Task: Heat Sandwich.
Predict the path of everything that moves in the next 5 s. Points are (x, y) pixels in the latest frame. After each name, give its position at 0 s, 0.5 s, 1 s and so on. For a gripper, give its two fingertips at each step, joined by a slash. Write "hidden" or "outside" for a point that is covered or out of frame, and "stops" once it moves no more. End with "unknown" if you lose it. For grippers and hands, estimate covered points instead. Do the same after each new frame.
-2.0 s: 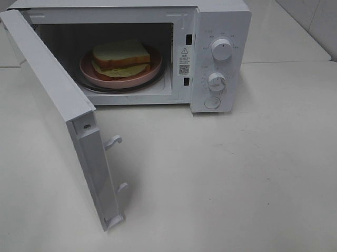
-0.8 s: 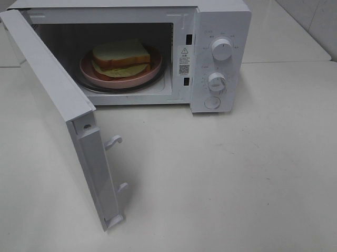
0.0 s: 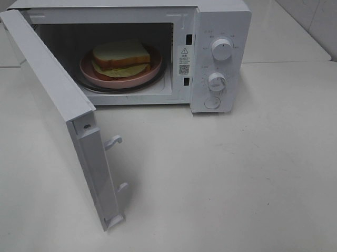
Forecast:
white microwave door: (59, 112) (59, 112) (59, 112) (59, 112) (59, 112) (59, 112) (65, 108) (81, 98) (98, 80) (106, 65) (106, 66)
left gripper: outside outside outside outside outside outside outside (50, 78)/(52, 82) (69, 71)/(72, 76) (103, 58)/(106, 62) (132, 47)/(137, 50)

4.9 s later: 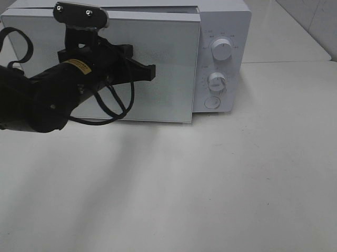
left gripper: (127, 48)/(132, 51) (152, 46)/(156, 48) (164, 47)/(169, 49) (157, 61)/(162, 63) (153, 79)/(159, 82) (153, 106)/(161, 110) outside outside outside outside outside

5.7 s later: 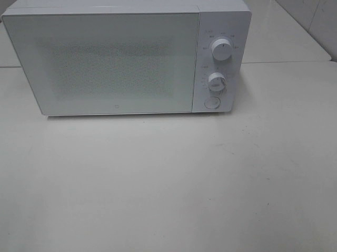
right gripper: outside outside outside outside outside outside outside (320, 75)/(335, 67) (304, 65)/(322, 64) (260, 71)/(286, 68) (226, 79)/(256, 77)

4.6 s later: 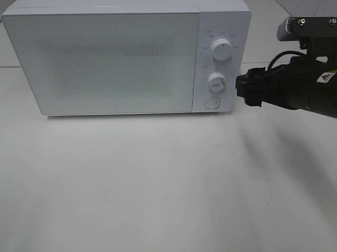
right gripper: (251, 72)/(279, 69) (224, 80)/(254, 77) (213, 83)/(244, 81) (202, 86)/(235, 85) (198, 80)/(233, 80) (196, 80)/(232, 80) (198, 81)/(231, 81) (205, 81)/(227, 81) (209, 82)/(225, 82) (210, 80)/(223, 84) (212, 77)/(221, 87)

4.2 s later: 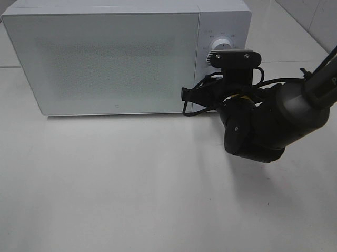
right gripper: (209, 82)/(225, 82) (211, 79)/(222, 85) (213, 76)/(220, 88) (217, 74)/(216, 90) (219, 74)/(215, 90) (218, 73)/(213, 92) (218, 70)/(217, 97) (215, 75)/(224, 104) (213, 84)/(233, 105) (224, 106)/(249, 109) (264, 121)/(291, 119)

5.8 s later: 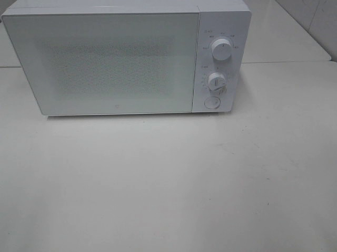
right gripper: outside outside outside outside outside outside outside outside (295, 51)/(312, 47) (275, 75)/(292, 73) (258, 85)/(275, 85)

